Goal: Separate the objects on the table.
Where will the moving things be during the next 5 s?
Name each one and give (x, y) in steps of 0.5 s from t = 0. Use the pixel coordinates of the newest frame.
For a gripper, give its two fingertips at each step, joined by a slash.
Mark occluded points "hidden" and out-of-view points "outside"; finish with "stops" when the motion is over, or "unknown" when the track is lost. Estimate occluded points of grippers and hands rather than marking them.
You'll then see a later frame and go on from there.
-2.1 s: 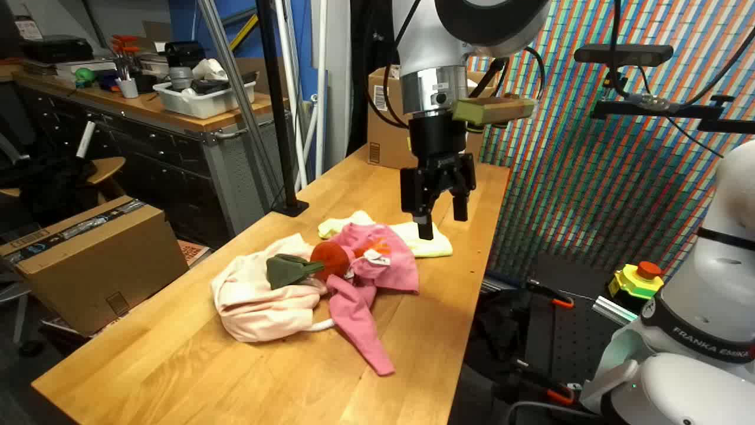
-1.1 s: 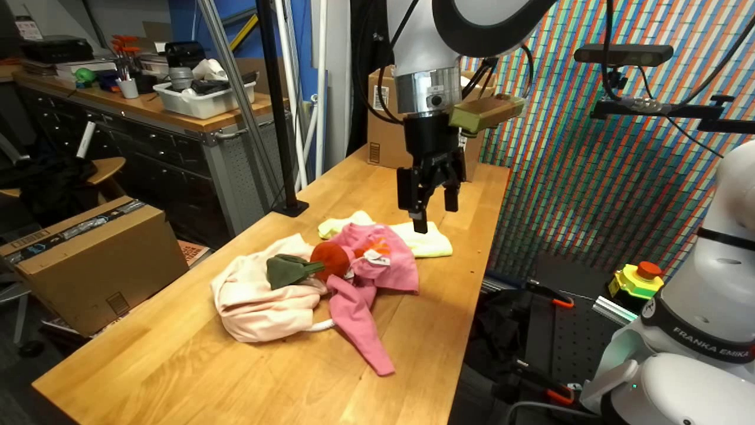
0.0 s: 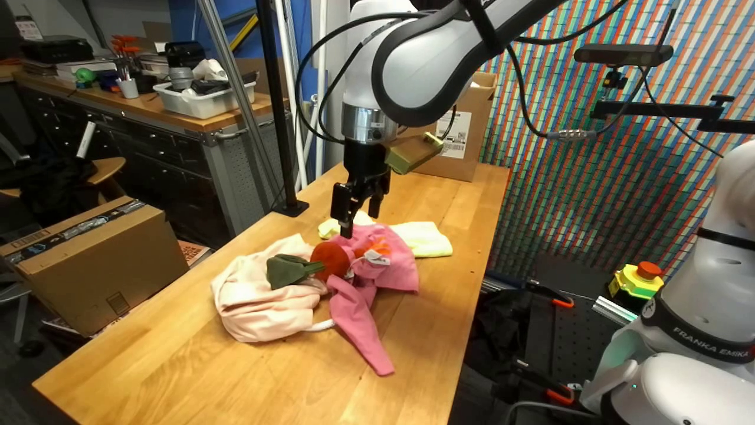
red plush radish with green leaves: (310, 264) (310, 264) (310, 264) (310, 264) (310, 264) (312, 266) (313, 266) (308, 237) (308, 188) (337, 166) (371, 152)
gripper: (371, 216)/(347, 235) (355, 232)/(334, 255) (340, 236)/(322, 262) (333, 236)/(316, 262) (333, 237)/(315, 263) (330, 250)/(320, 264) (325, 258)/(323, 261) (316, 226)/(313, 228) (313, 169)/(310, 171) (340, 151)/(337, 153) (378, 137)/(374, 138)

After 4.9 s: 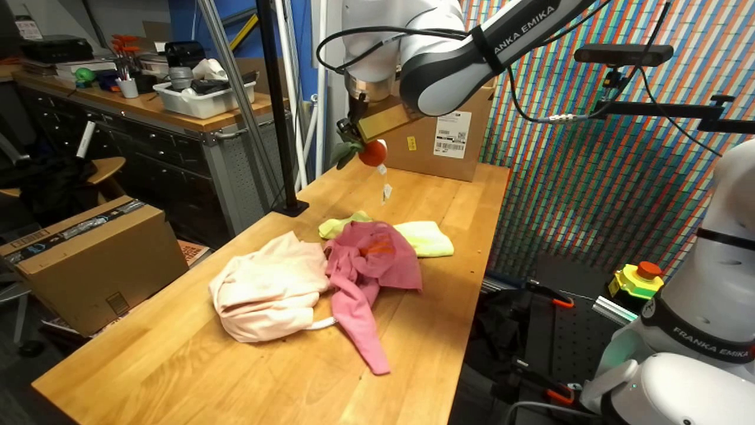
red plush radish with green leaves: (362, 153) (395, 147) (427, 140) (439, 139) (444, 140) (444, 142) (442, 151) (447, 191) stops
gripper: (368, 140)/(364, 141) (404, 130)/(401, 131) (435, 128)/(431, 128) (447, 131)/(444, 131) (452, 131)/(449, 130) (452, 135)/(449, 134) (456, 137)/(445, 133) (467, 138)/(439, 131) (448, 157)/(415, 155) (423, 186)/(384, 188) (426, 224)/(391, 237)

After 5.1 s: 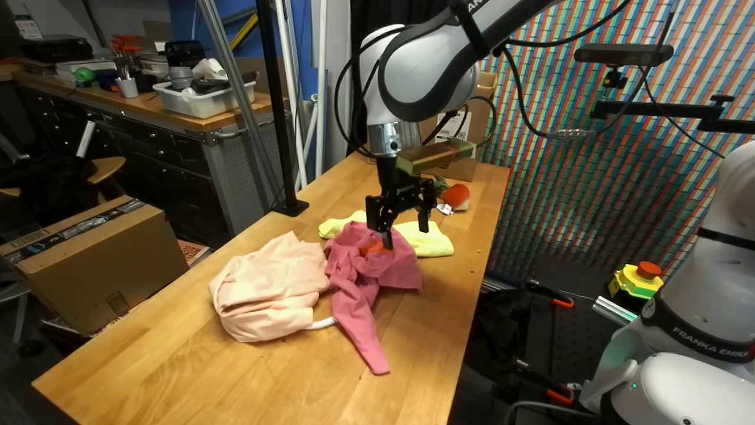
pink cloth with orange patch: (370, 282) (370, 282) (369, 282) (369, 282) (368, 280) (361, 266) (348, 240) (342, 191) (346, 163) (362, 138) (369, 125)
gripper: (423, 231)/(390, 247) (393, 242)/(366, 263) (382, 246)/(356, 266) (379, 253)/(359, 269) (371, 261)/(366, 265) (363, 243)/(361, 245) (352, 192)/(350, 193) (349, 145)/(347, 145) (354, 121)/(352, 121) (372, 102)/(370, 103) (377, 92)/(374, 92)

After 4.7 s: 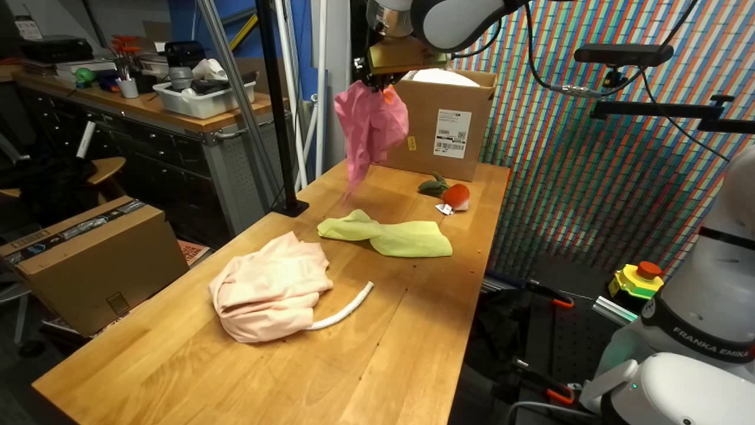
pink cloth with orange patch: (370, 126) (368, 124) (372, 130) (375, 153) (378, 175) stops
gripper: (378, 94)/(376, 94) (374, 93)/(372, 93) (375, 100)/(374, 100) (381, 104)/(376, 103) (386, 110)/(364, 108) (376, 134)/(343, 131) (382, 173)/(345, 175) (385, 208)/(350, 219) (392, 220)/(358, 233) (398, 223)/(366, 236) (394, 224)/(371, 243)

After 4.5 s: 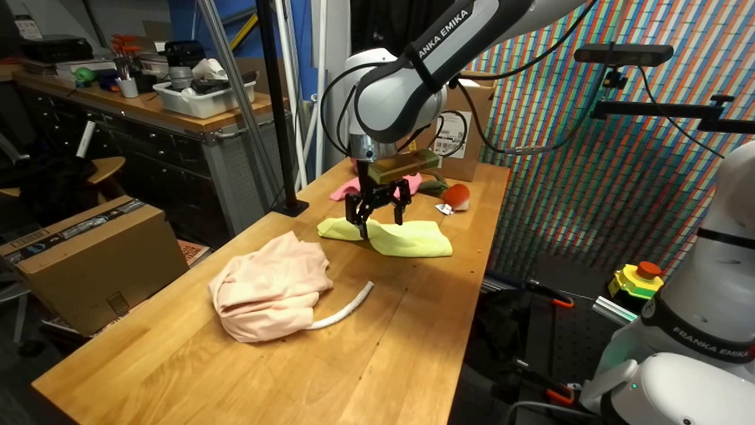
gripper: (398, 224)/(366, 237) (393, 224)/(371, 243) (376, 209)/(359, 229) (366, 209)/(351, 230) (359, 214)/(345, 235) (356, 216)/(342, 236) (356, 220)/(342, 239) (353, 229)/(346, 239) (350, 232)/(348, 235) stops

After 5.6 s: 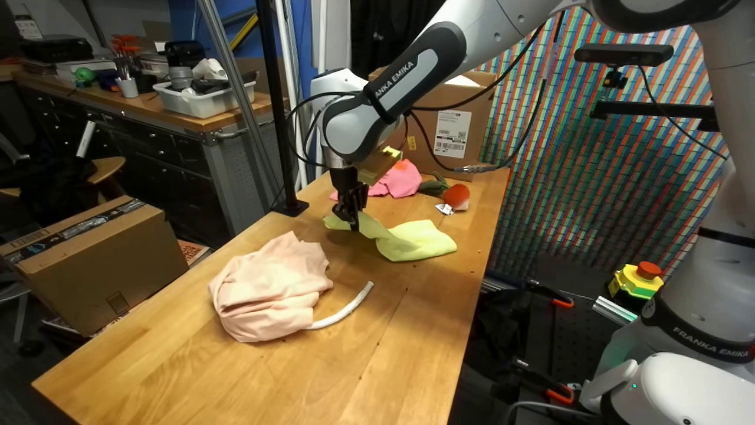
yellow cloth: (395, 236) (402, 237) (410, 238) (418, 240) (427, 243) (435, 247) (441, 250) (448, 252) stops
gripper: (358, 226)/(356, 229) (367, 223)/(365, 226) (377, 219)/(374, 222) (394, 221)/(390, 224) (408, 223)/(404, 225) (421, 226)/(417, 228) (431, 232)/(426, 234) (442, 239)/(437, 240) (449, 242)/(440, 243) (457, 229)/(428, 235) (440, 204)/(404, 218)

